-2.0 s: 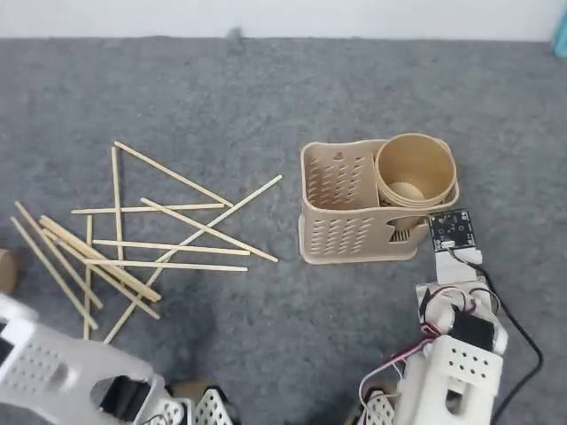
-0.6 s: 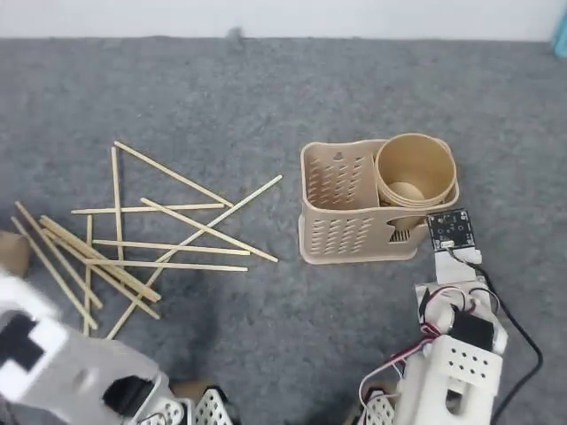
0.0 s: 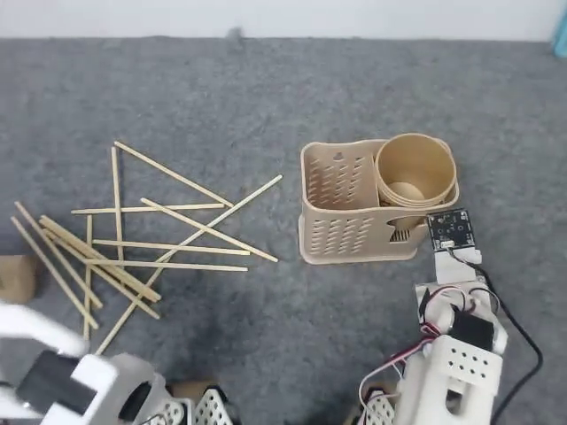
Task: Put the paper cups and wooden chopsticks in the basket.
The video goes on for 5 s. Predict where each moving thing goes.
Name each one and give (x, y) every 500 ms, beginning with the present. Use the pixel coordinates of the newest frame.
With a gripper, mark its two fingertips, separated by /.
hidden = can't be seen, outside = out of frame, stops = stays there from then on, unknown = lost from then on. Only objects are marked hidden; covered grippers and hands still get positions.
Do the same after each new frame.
brown paper cup: hidden hidden hidden hidden hidden hidden hidden hidden hidden (189, 133) (354, 127)
brown paper cup: (9, 279) (9, 284) (11, 284) (12, 283) (12, 283) (12, 280) (10, 293) (10, 300) (10, 300) hidden (10, 300)
left gripper: outside outside outside outside outside outside outside outside outside (164, 129)/(226, 135) (334, 120)/(387, 158)
right gripper: (440, 259)/(449, 259) (439, 259)/(448, 259) (439, 259)/(447, 259) (439, 259)/(447, 259) (439, 259)/(447, 259) (439, 259)/(447, 259) (439, 259)/(447, 259) (439, 259)/(447, 259) (439, 259)/(447, 259) (459, 261)/(467, 262) (499, 267)/(508, 270)

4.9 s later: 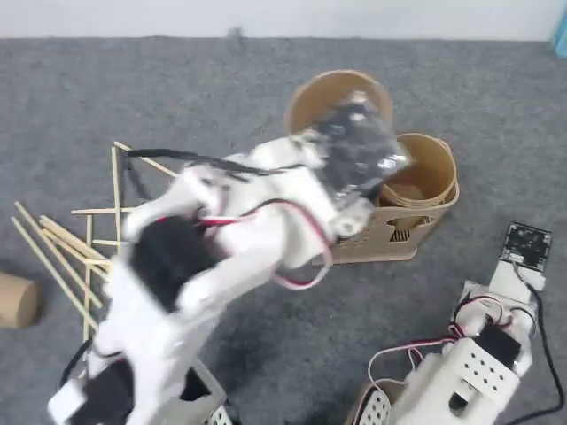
brown paper cup: (340, 124) (408, 140) (415, 169) stops
brown paper cup: (10, 300) (10, 300) (10, 300) (10, 300) hidden hidden hidden hidden (12, 285) (18, 276) (26, 263)
wooden chopstick: (54, 273) (54, 273) (54, 273) (54, 273) hidden (54, 273) (54, 273) (54, 273) (54, 273) (61, 267) (69, 262)
left gripper: (319, 117)/(374, 154) (395, 135)/(439, 175) (399, 149)/(449, 193) (330, 134)/(381, 189) (161, 115)/(197, 124) outside outside outside outside outside outside
right gripper: (499, 267)/(508, 270) (499, 267)/(508, 270) (497, 266)/(506, 268) (497, 261)/(506, 263) (496, 248)/(505, 251) (480, 239)/(489, 240) (464, 236)/(473, 236) (447, 237)/(456, 236) (430, 237)/(439, 236) stops

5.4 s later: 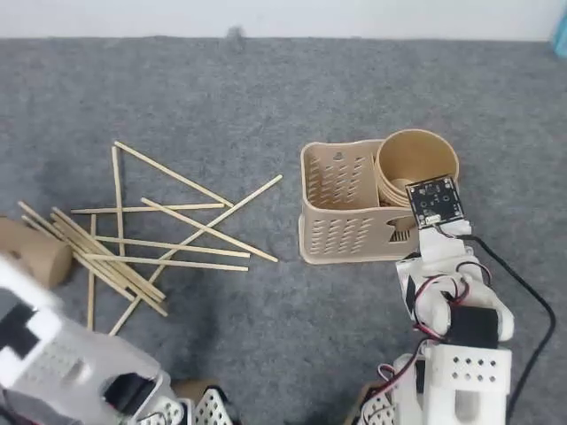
brown paper cup: (32, 252) (37, 263) (42, 274) (47, 288) (54, 312) (48, 324) hidden hidden hidden (53, 174) (223, 140)
left gripper: outside outside outside (4, 273)/(49, 248) (19, 292)/(69, 273) (10, 309)/(55, 291) (10, 309)/(55, 291) (13, 306)/(62, 288) (5, 268)/(52, 251) (23, 192)/(79, 179) (203, 140)/(258, 155)
right gripper: (427, 237)/(436, 236) (427, 237)/(436, 236) (427, 237)/(436, 236) (427, 237)/(436, 236) (427, 237)/(436, 236) (427, 237)/(436, 236) (433, 238)/(442, 237) (441, 239)/(449, 238) (466, 248)/(475, 248) (481, 272)/(490, 273) (484, 277)/(492, 279)

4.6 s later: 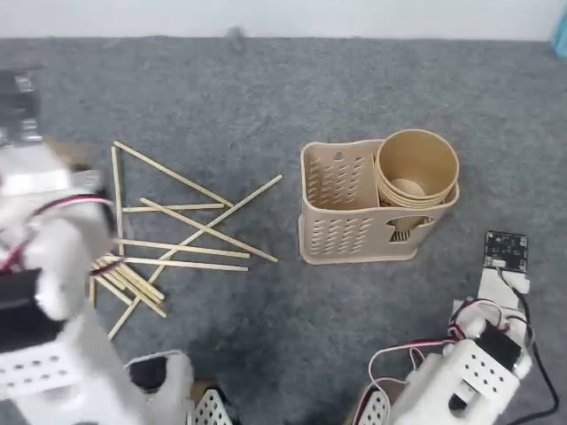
brown paper cup: (53, 174) (265, 132) (378, 122) (423, 133) (421, 148) (419, 162) (419, 166) stops
left gripper: (27, 177)/(85, 165) (247, 130)/(301, 152) (364, 116)/(413, 152) (413, 124)/(455, 159) (411, 136)/(451, 170) (411, 131)/(447, 159) (416, 113)/(446, 130) (413, 119)/(438, 131) (396, 148)/(417, 161) (386, 163)/(401, 169) (340, 150)/(371, 154)

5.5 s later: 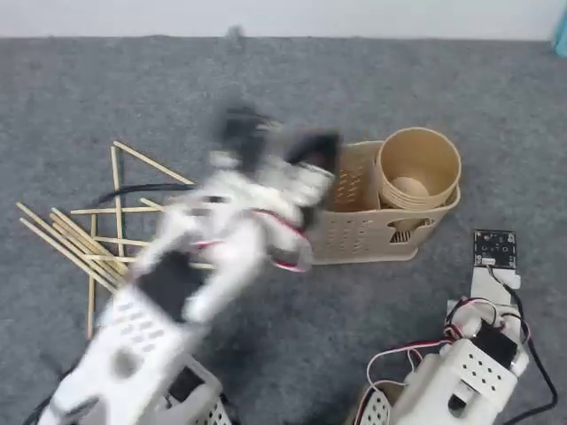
wooden chopstick: (71, 246) (71, 246) (71, 246) (71, 246) (71, 246) (71, 246) (71, 246) (71, 246) (71, 244) (40, 234) hidden
left gripper: (285, 129)/(337, 133) (191, 180)/(236, 179) (97, 230)/(135, 225) (11, 268)/(42, 255) (0, 248)/(23, 227) (3, 227)/(26, 204) (8, 221)/(27, 201) (14, 217)/(28, 203) (13, 209)/(21, 201) outside outside

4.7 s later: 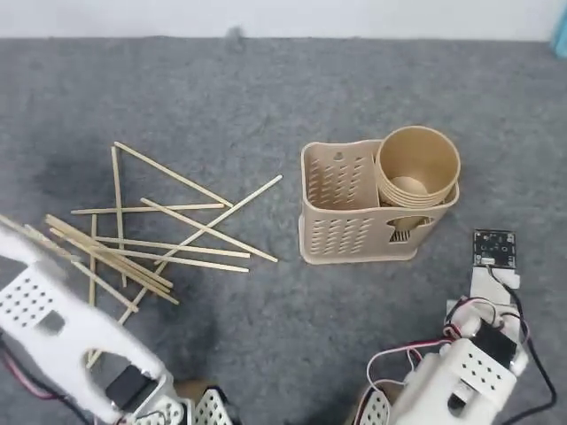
wooden chopstick: (20, 228) hidden hidden hidden (192, 92) (279, 84) (323, 137) (326, 165) (321, 179) stops
left gripper: outside outside outside outside (133, 11)/(149, 8) (247, 0)/(261, 0) (316, 69)/(327, 70) (268, 102)/(295, 105) (200, 127)/(242, 130) (152, 173)/(194, 172) (104, 220)/(146, 213)
right gripper: (477, 275)/(485, 277) (477, 275)/(485, 277) (477, 276)/(486, 277) (477, 276)/(486, 278) (478, 276)/(486, 278) (478, 276)/(486, 278) (478, 276)/(486, 278) (478, 276)/(486, 278) (471, 269)/(481, 269) (439, 234)/(452, 227) (407, 200)/(424, 184)

